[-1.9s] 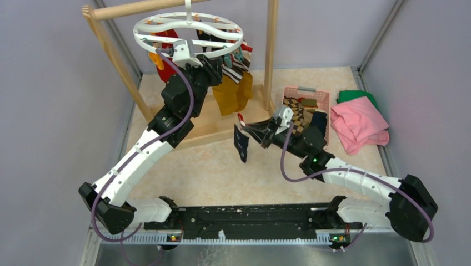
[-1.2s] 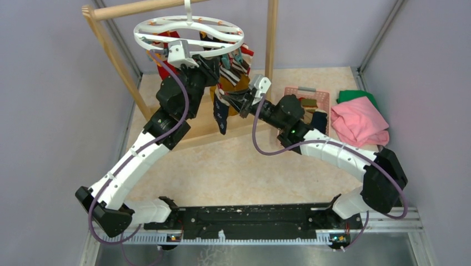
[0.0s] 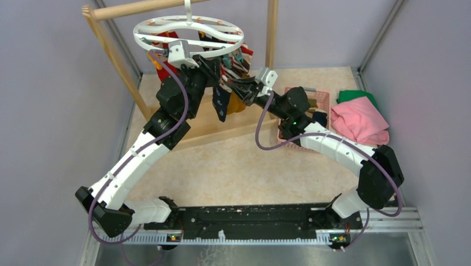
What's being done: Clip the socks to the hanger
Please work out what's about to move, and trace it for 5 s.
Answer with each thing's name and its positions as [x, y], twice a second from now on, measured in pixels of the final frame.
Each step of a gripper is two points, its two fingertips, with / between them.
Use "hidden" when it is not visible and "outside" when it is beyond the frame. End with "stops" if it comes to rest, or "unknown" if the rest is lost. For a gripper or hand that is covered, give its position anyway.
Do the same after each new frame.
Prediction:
robot's left gripper: [212, 58]/[218, 57] [213, 58]/[218, 57] [213, 58]/[219, 57] [213, 58]/[219, 57] [214, 58]/[219, 57] [209, 60]/[225, 57] [204, 86]/[225, 92] [220, 137]/[233, 151] [226, 145]/[238, 158] [226, 144]/[238, 156] [222, 143]/[235, 155]
robot's right gripper: [224, 80]/[225, 79] [223, 77]/[224, 76] [222, 73]/[223, 72] [222, 70]/[222, 70] [221, 69]/[221, 68] [221, 69]/[221, 68] [222, 89]/[233, 72] [240, 112]/[253, 93] [269, 115]/[286, 107] [301, 108]/[312, 112] [314, 120]/[319, 124]

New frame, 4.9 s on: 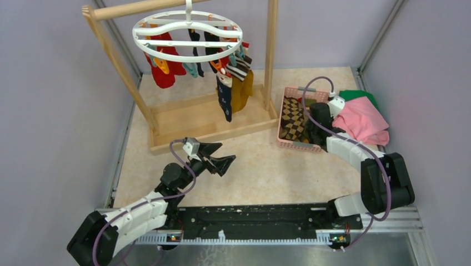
navy sock with red cuff: hidden [315, 129] [315, 129] [316, 128] [315, 129] [313, 126] [306, 118] [299, 120] [300, 121] [302, 121] [301, 116]
robot's right gripper: [313, 119]/[319, 122] [315, 124]/[319, 127] [316, 120]/[316, 121] [315, 108]/[326, 114] [313, 125]/[317, 127] [320, 112]/[320, 112] [309, 109]/[310, 109] [293, 117]/[298, 117] [295, 104]/[308, 104] [291, 107]/[299, 107] [296, 109]/[297, 109]

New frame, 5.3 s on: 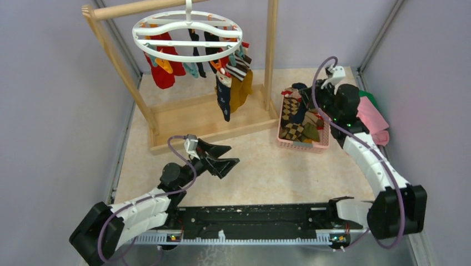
navy sock with red cuff: [298, 104] [272, 130] [269, 143] [268, 146] [267, 147] [265, 148] [261, 149] [258, 152] [259, 154] [254, 153] [248, 154]
robot's left gripper: [231, 147]/[239, 158] [240, 145]/[239, 147] [239, 151]/[238, 144] [241, 157]/[241, 146] [248, 157]/[249, 145] [254, 159]/[254, 145] [255, 146]/[253, 137] [243, 136]/[243, 133] [247, 138]/[247, 138] [243, 135]/[243, 135] [241, 139]/[241, 139]
robot's right gripper: [299, 91]/[300, 91] [272, 119]/[273, 119] [268, 139]/[268, 138] [268, 139]/[268, 138] [267, 141]/[267, 141] [266, 141]/[267, 141] [260, 146]/[261, 146] [259, 150]/[259, 150] [257, 152]/[258, 152] [256, 155]/[257, 153] [252, 165]/[258, 150]

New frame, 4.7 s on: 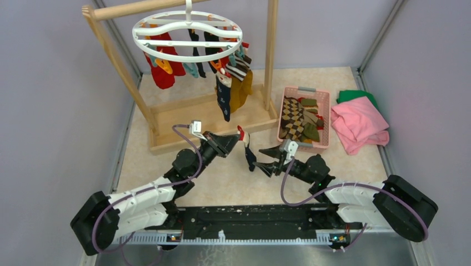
navy sock with red cuff: [249, 150] [247, 157] [246, 165] [249, 170] [248, 170] [250, 170] [254, 168] [255, 166] [254, 167] [252, 168] [249, 166]
robot's left gripper: [240, 135]/[240, 135] [242, 146]/[242, 146] [244, 158]/[244, 158] [245, 164]/[245, 164] [244, 158]/[244, 158] [243, 155]/[243, 155] [231, 143]/[239, 158] [222, 149]/[234, 167] [237, 152]/[244, 169] [244, 159]/[245, 162] [240, 154]/[240, 154]
robot's right gripper: [253, 161]/[258, 150] [252, 164]/[260, 145] [250, 165]/[255, 143] [248, 172]/[250, 153] [248, 169]/[249, 158] [249, 162]/[250, 157] [252, 155]/[253, 155] [256, 154]/[256, 153] [254, 159]/[254, 158] [253, 161]/[253, 160] [252, 162]/[253, 161]

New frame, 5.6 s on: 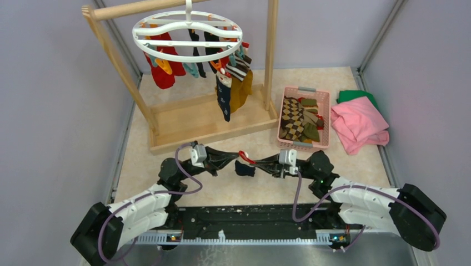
navy sock with red cuff: [245, 164] [247, 159] [246, 149] [244, 152] [243, 155] [244, 160] [247, 166] [248, 164] [245, 161] [245, 170] [249, 178]
robot's left gripper: [238, 154]/[238, 154] [222, 130]/[233, 141] [205, 106]/[221, 113] [180, 87]/[200, 88] [219, 131]/[230, 136] [235, 147]/[241, 145] [238, 147]/[243, 144] [242, 148]/[242, 148] [239, 151]/[239, 151] [242, 166]/[242, 166] [239, 151]/[242, 167]
robot's right gripper: [249, 162]/[250, 161] [251, 150]/[251, 149] [248, 139]/[249, 138] [246, 141]/[247, 140] [244, 145]/[244, 145] [239, 149]/[239, 149] [237, 155]/[237, 154] [237, 156]/[237, 155] [245, 167]/[251, 148] [241, 172]/[243, 157] [240, 167]/[240, 166]

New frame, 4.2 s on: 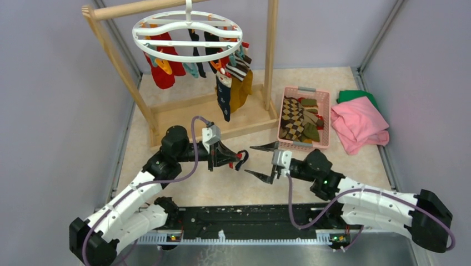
navy sock with red cuff: [239, 159] [249, 179] [249, 176] [249, 172] [248, 174] [244, 175] [247, 171] [247, 167] [247, 164] [245, 165] [244, 168]
robot's left gripper: [240, 158]/[240, 158] [243, 166]/[243, 166] [223, 148]/[231, 173] [236, 153]/[240, 171] [238, 163]/[238, 163] [239, 163]/[239, 163] [238, 149]/[239, 151] [234, 139]/[235, 141] [236, 142]/[236, 142] [247, 146]/[247, 146] [233, 133]/[240, 141]
robot's right gripper: [244, 169]/[249, 148] [240, 167]/[240, 164] [245, 166]/[246, 165] [246, 164]/[246, 163] [245, 167]/[246, 162] [248, 166]/[249, 158] [244, 170]/[244, 170] [244, 165]/[244, 164] [249, 152]/[249, 151] [241, 153]/[241, 153] [244, 152]/[245, 151]

